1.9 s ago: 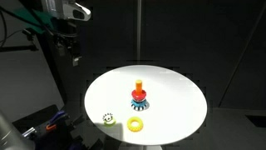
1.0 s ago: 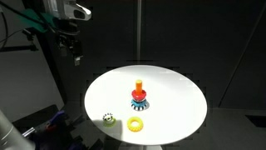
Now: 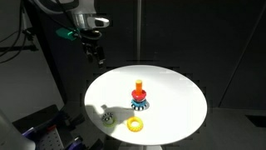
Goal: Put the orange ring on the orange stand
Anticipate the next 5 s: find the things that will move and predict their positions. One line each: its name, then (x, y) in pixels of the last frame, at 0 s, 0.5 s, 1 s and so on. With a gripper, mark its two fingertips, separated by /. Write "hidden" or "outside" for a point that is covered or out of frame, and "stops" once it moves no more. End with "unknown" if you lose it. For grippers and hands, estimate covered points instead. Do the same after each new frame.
gripper: (100, 69)/(91, 64) (112, 74)/(103, 69) (117, 85)/(109, 79) (125, 94)/(117, 88) (127, 98)/(119, 91) (127, 98)/(119, 92) (128, 105)/(120, 98) (131, 112)/(122, 104) (132, 117)/(123, 109) (133, 121)/(123, 113) (133, 123)/(126, 118)

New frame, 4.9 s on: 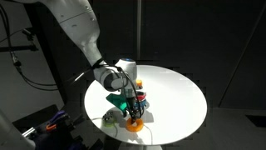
orange ring: (135, 124) (133, 121) (135, 113) (136, 105) (136, 97) (136, 90) (136, 83) (137, 80) (139, 79) stops
gripper: (133, 123)/(125, 117) (131, 119)/(128, 118) (133, 113)/(131, 112) (132, 105)/(131, 104) (133, 97)/(131, 96) (133, 89)/(131, 89) (134, 83)/(132, 83) (135, 80)/(133, 79) (137, 79)/(136, 79) stops

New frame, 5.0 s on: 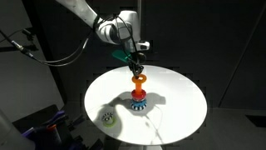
gripper: (137, 79)/(136, 78) (139, 80)/(134, 77) (141, 80)/(132, 75) (139, 80)/(131, 75) (137, 78)/(128, 73) (136, 79)/(127, 74) (135, 82)/(126, 77) (134, 83)/(126, 79) (135, 81)/(126, 76) (136, 78)/(128, 74) (138, 78)/(129, 74)

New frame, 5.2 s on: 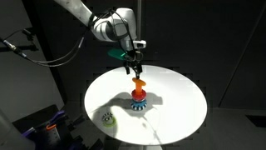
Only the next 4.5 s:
orange ring: (139, 82) (139, 81) (138, 83) (138, 90) stops
gripper: (138, 79)/(129, 74) (138, 80)/(129, 75) (137, 82)/(128, 77) (136, 84)/(127, 80) (135, 85)/(126, 80) (131, 85)/(122, 81) (119, 81)/(108, 77) (103, 76)/(93, 72) (93, 68)/(84, 65) (86, 62)/(78, 58)

